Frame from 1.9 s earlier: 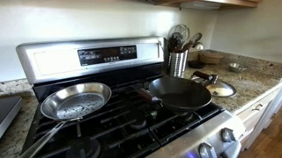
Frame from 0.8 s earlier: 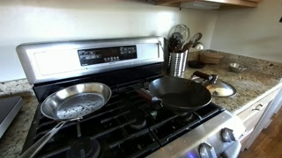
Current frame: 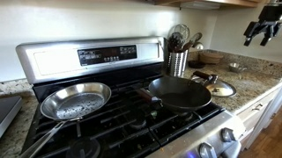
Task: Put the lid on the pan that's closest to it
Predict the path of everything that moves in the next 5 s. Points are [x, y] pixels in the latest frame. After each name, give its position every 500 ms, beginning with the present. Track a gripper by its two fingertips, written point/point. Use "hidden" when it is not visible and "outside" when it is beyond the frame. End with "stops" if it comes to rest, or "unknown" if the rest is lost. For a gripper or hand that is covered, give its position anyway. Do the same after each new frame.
stainless steel lid with knob: [214, 87] [214, 87] [214, 87] [214, 87] [214, 87] [214, 87] [214, 87] [214, 87] [214, 86] [216, 76] [219, 66]
gripper: [262, 45]/[247, 46] [259, 49]/[244, 50] [247, 56]/[233, 57] [235, 65]/[223, 67] [229, 68]/[217, 70] [223, 72]/[212, 73] [220, 75]/[208, 77] [217, 79]/[210, 80] [216, 80]/[211, 80] [219, 70]/[214, 71] [223, 58]/[218, 59]

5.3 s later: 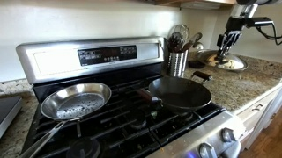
stainless steel lid with knob: [221, 60] [217, 58] [207, 64] [198, 73] [190, 84] [187, 90] [185, 91] stops
gripper: [225, 52]/[220, 53] [222, 49]/[217, 51] [209, 55]/[206, 57] [199, 60]/[197, 63] [189, 73]/[189, 76] [184, 77]/[185, 82] [182, 79]/[184, 83] [181, 79]/[183, 84] [181, 80]/[183, 84] [181, 80]/[183, 84] [180, 75]/[185, 83]

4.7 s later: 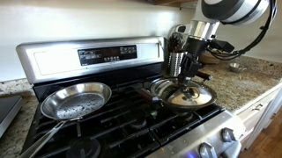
gripper: [181, 78]/[184, 84] [182, 74]/[187, 83] [189, 72]/[190, 81] [190, 73]/[190, 82] [190, 74]/[190, 83] [190, 76]/[190, 85] [190, 77]/[190, 85] [188, 76]/[186, 83] [183, 74]/[181, 81] [178, 79]/[176, 82] [177, 79]/[177, 80]

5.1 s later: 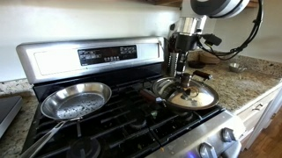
stainless steel lid with knob: [185, 93] [185, 92] [185, 92] [185, 92] [185, 92] [185, 92] [185, 92] [183, 90] [179, 90] stops
gripper: [177, 78]/[177, 79] [177, 74]/[176, 76] [178, 67]/[176, 72] [183, 70]/[181, 76] [186, 74]/[184, 80] [185, 80]/[183, 84] [184, 80]/[183, 83] [182, 78]/[181, 81] [179, 78]/[178, 81] stops

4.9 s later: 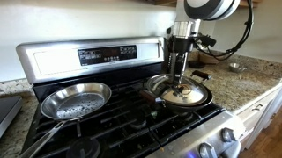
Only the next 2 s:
gripper: [177, 78]/[176, 81] [178, 78]/[177, 82] [179, 79]/[178, 82] [181, 80]/[180, 84] [182, 79]/[181, 85]

